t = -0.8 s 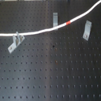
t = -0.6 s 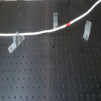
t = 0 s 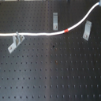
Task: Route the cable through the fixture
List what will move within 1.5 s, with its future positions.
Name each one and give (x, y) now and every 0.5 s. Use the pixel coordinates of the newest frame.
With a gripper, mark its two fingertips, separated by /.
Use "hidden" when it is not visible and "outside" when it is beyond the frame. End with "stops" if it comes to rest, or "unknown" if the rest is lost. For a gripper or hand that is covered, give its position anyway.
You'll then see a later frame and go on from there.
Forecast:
white cable with red tape: (55, 33) (57, 31) (56, 30) (55, 31)
robot gripper: (99, 6)/(99, 5) (91, 14)/(92, 12) (84, 18)/(85, 17) (81, 21)/(82, 20)

